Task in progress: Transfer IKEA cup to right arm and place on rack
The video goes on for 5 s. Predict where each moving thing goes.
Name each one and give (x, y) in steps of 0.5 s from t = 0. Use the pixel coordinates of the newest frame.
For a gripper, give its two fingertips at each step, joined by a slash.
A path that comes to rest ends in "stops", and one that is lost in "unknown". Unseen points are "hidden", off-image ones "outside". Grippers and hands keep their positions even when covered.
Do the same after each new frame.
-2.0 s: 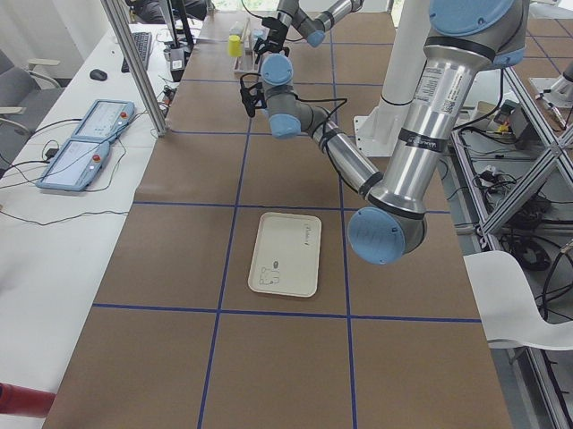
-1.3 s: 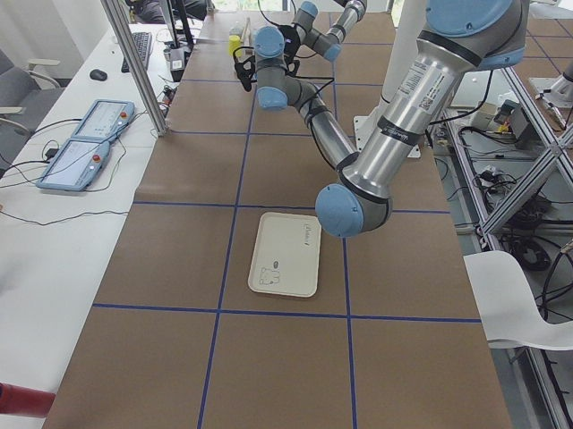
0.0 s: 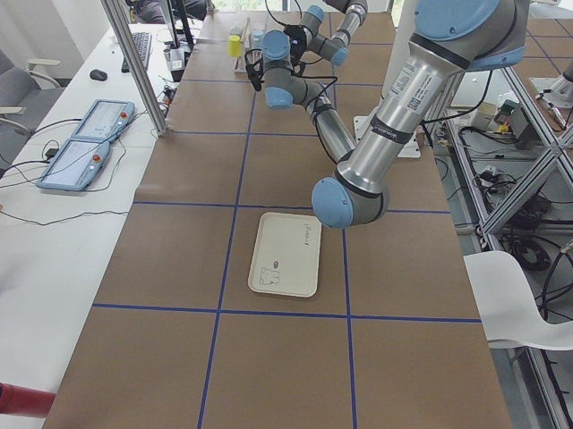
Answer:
light blue cup: hidden hidden hidden hidden hidden hidden hidden (260, 43) (260, 30) (258, 22) (256, 20)
robot's left gripper: (279, 84)/(279, 84) (281, 79)/(281, 79) (281, 79)/(280, 78) (280, 79)/(280, 79) (282, 83)/(278, 71) (270, 108)/(263, 85) (262, 152)/(259, 130) (257, 184)/(259, 162) (248, 204)/(255, 183) stops
robot's right gripper: (286, 84)/(267, 74) (283, 84)/(266, 75) (285, 84)/(267, 75) (283, 83)/(268, 76) (281, 84)/(268, 77) (271, 84)/(259, 76) (266, 70)/(255, 61) (265, 46)/(253, 37) (264, 28)/(252, 23) (261, 11)/(251, 10) (257, 9)/(247, 11)

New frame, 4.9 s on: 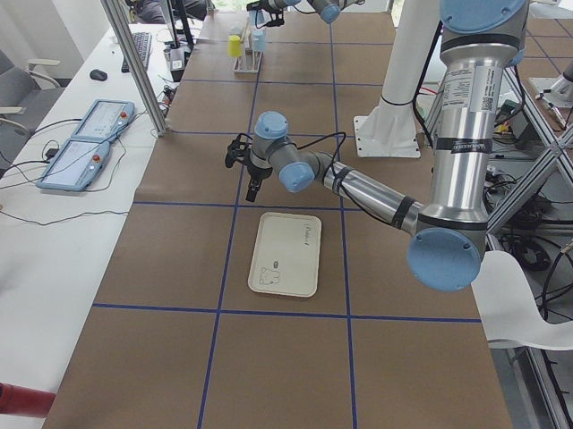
light blue cup: (256, 18) (256, 27) (256, 32) (256, 36) (256, 40) (256, 42) stops
robot's left gripper: (250, 200)/(257, 179) (250, 200)/(257, 178) (251, 200)/(258, 178) (251, 199)/(257, 178) (250, 199)/(257, 178) (250, 199)/(257, 178) (250, 199)/(257, 177) (250, 199)/(257, 177) (244, 208)/(253, 187) (234, 240)/(249, 220) (258, 286)/(270, 258)
robot's right gripper: (258, 7)/(247, 9) (257, 14)/(247, 17) (257, 17)/(247, 20) (257, 20)/(247, 23) (257, 22)/(247, 26) (256, 28)/(246, 32) (257, 30)/(243, 35) (254, 27)/(239, 30) (256, 25)/(240, 19) (262, 29)/(247, 18) (263, 26)/(250, 15)

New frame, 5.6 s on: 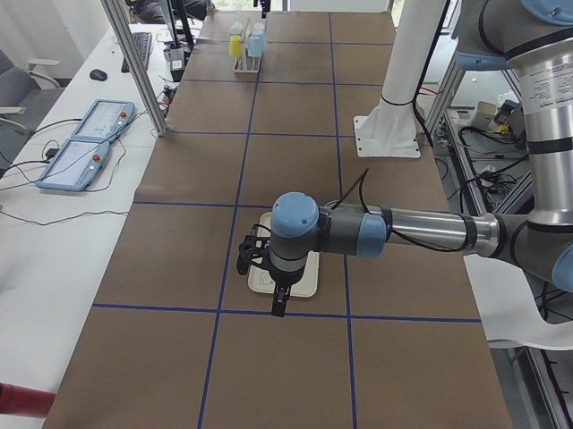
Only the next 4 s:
robot's right gripper: (263, 19)/(255, 8) (276, 10)/(272, 2) (293, 11)/(291, 3) stops

